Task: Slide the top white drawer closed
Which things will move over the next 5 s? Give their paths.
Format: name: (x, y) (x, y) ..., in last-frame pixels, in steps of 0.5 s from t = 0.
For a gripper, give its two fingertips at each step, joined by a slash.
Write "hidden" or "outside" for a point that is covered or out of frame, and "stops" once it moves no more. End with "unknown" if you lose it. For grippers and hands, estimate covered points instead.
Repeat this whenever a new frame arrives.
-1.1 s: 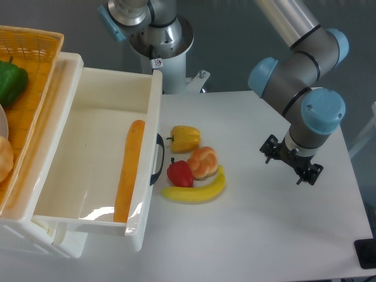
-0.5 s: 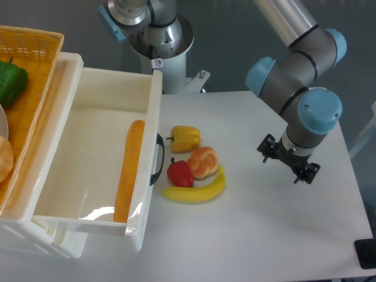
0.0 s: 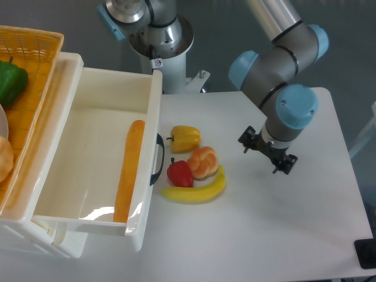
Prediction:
white drawer with black handle: (100, 156) (100, 156) (100, 156) (100, 156) (100, 156) (100, 156) (98, 155) (96, 154) (91, 154) (82, 153) (67, 153)
long orange baguette: (129, 172) (129, 172) (129, 172) (129, 172) (129, 172) (129, 172) (126, 171) (124, 170) (119, 169) (109, 169) (92, 169)
gripper: (274, 168)/(248, 150) (253, 174)/(226, 158) (220, 174)/(213, 172) (184, 162)/(184, 162) (172, 157)/(172, 157) (170, 160)/(170, 160) (169, 163)/(169, 163) (161, 162)/(161, 162) (153, 161)/(153, 161) (146, 161)/(146, 161) (129, 162)/(129, 162)

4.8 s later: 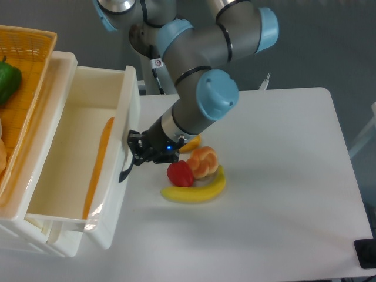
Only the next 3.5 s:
white drawer with black handle: (73, 153) (55, 153) (42, 152) (34, 150) (29, 150) (26, 152) stops
long orange baguette: (100, 169) (78, 168) hidden hidden hidden hidden hidden hidden
gripper: (138, 162)/(138, 162) (116, 160)/(116, 160) (98, 159)/(98, 159) (90, 158)/(90, 158) (86, 158)/(86, 158) (82, 160)/(81, 159) (144, 168)/(120, 162) (238, 159)/(202, 160)

